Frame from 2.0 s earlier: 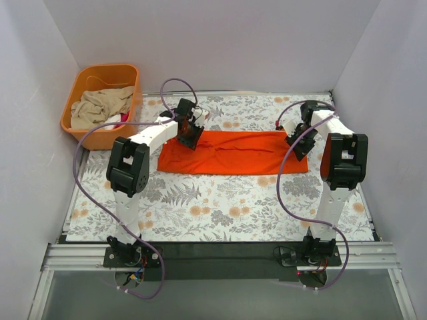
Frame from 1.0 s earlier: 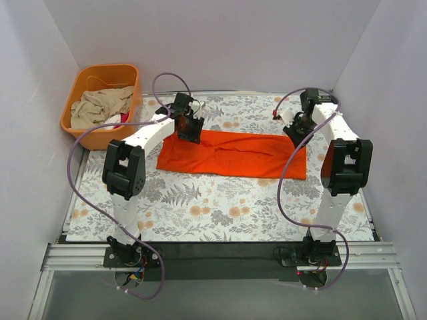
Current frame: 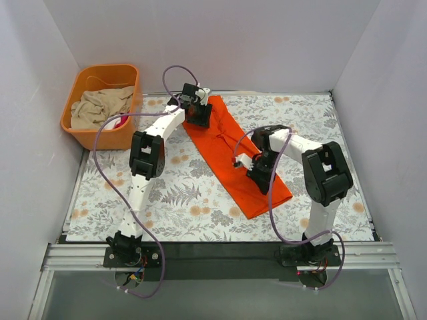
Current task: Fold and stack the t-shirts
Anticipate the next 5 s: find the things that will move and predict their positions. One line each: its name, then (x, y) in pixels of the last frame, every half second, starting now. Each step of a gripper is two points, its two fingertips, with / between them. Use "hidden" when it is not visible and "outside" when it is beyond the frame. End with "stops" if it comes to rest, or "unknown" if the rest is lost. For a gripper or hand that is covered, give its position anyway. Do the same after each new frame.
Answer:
orange t-shirt: (236, 158) (236, 158) (233, 162) (225, 156) (225, 156) (225, 156) (225, 156) (225, 156) (225, 157) (224, 158) (224, 150)
robot's left gripper: (200, 124)/(209, 126) (202, 123)/(211, 126) (202, 133)/(210, 136) (205, 124)/(214, 128) (196, 128)/(203, 141) (203, 213)/(201, 227) (211, 210)/(208, 223) (211, 211)/(209, 223) (211, 214)/(211, 217) (209, 217)/(209, 219) (207, 185)/(207, 188)
robot's right gripper: (264, 195)/(264, 193) (270, 176)/(271, 175) (258, 193)/(259, 192) (244, 191)/(245, 188) (255, 182)/(255, 172) (254, 213)/(251, 204) (255, 214)/(251, 204) (254, 213)/(251, 208) (252, 210)/(251, 209) (253, 213)/(253, 212) (253, 189)/(253, 189)

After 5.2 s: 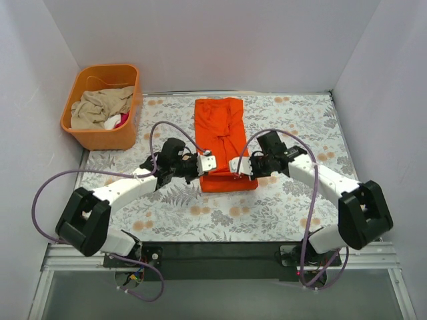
orange t-shirt: (224, 147) (223, 139) (222, 138) (222, 138) (222, 138) (222, 137) (222, 137) (222, 137) (222, 137) (221, 137) (218, 148)
robot's left gripper: (208, 172)/(208, 174) (204, 140)/(204, 142) (201, 138)/(202, 140) (197, 134)/(200, 142) (202, 125)/(204, 127) (205, 144)/(207, 145) (199, 140)/(205, 145) (193, 174)/(195, 186) (201, 168)/(201, 180) (203, 172)/(203, 175) (202, 181)/(202, 183)
robot's right gripper: (252, 171)/(252, 171) (246, 142)/(246, 141) (243, 139)/(243, 139) (244, 142)/(244, 128) (244, 127)/(246, 123) (241, 148)/(242, 146) (245, 148)/(250, 138) (253, 183)/(251, 168) (249, 174)/(247, 162) (247, 169)/(247, 168) (248, 175)/(248, 175)

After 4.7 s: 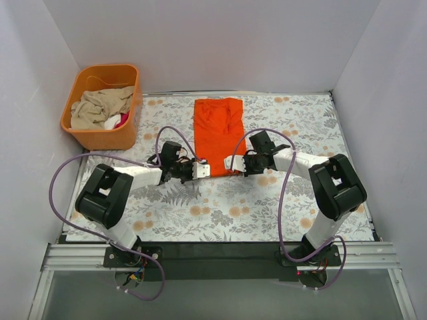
orange t-shirt: (220, 138) (216, 155) (211, 168) (211, 165) (211, 162) (211, 162) (210, 159) (210, 156) (209, 155) (208, 149) (207, 149)
robot's left gripper: (202, 174)/(203, 176) (199, 189)/(199, 191) (195, 189)/(195, 191) (186, 156)/(186, 159) (185, 145)/(186, 147) (183, 143)/(183, 145) (183, 140)/(184, 142) (181, 139)/(182, 140) (181, 137)/(182, 139) (180, 129)/(181, 131) (180, 131)/(181, 133)
robot's right gripper: (247, 169)/(247, 169) (248, 183)/(247, 183) (247, 184)/(247, 184) (240, 152)/(240, 151) (236, 139)/(236, 138) (233, 138)/(233, 137) (233, 137)/(233, 136) (230, 133)/(230, 132) (230, 132)/(230, 132) (232, 123)/(232, 123) (227, 124)/(227, 124)

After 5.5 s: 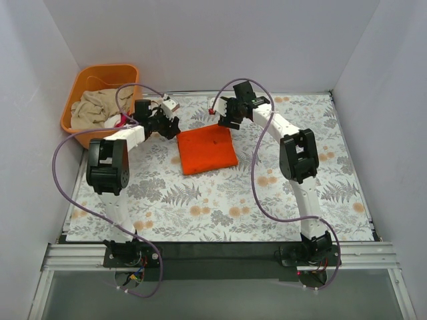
orange t-shirt: (207, 149) (207, 149) (208, 149) (210, 148) (210, 148) (210, 149) (210, 149) (210, 148) (210, 149) (210, 149) (220, 145)
robot's left gripper: (173, 124)/(180, 131) (180, 123)/(185, 124) (185, 135)/(190, 134) (193, 135)/(198, 133) (194, 121)/(196, 119) (196, 133)/(198, 130) (195, 137)/(197, 134) (193, 165)/(195, 162) (188, 159)/(193, 157) (164, 128)/(176, 128) (160, 128)/(173, 128)
robot's right gripper: (227, 125)/(228, 112) (220, 121)/(226, 108) (228, 140)/(233, 136) (245, 146)/(249, 145) (229, 115)/(234, 114) (219, 132)/(222, 134) (224, 131)/(227, 133) (223, 166)/(226, 167) (227, 162)/(236, 158) (194, 150)/(210, 138) (207, 162)/(222, 153)

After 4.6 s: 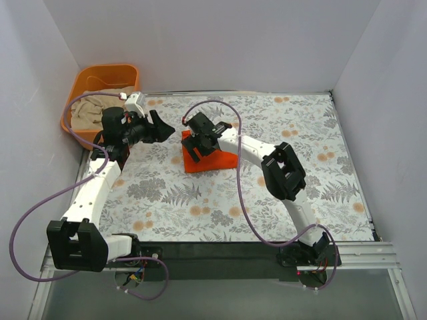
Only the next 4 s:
orange t-shirt: (210, 149) (223, 144) (284, 137) (302, 129) (308, 123) stops
robot's left gripper: (162, 128)/(174, 129) (160, 128)/(173, 128) (161, 130)/(174, 130) (161, 130)/(174, 130) (161, 130)/(174, 130) (162, 131)/(174, 130) (163, 130)/(175, 130) (163, 130)/(175, 130) (159, 118)/(178, 118)
robot's right gripper: (198, 157)/(213, 147) (217, 158)/(232, 150) (277, 149)/(294, 141) (301, 142)/(318, 134) (306, 136)/(324, 129) (309, 132)/(328, 124) (303, 124)/(322, 115) (297, 136)/(315, 129) (293, 112)/(312, 103)

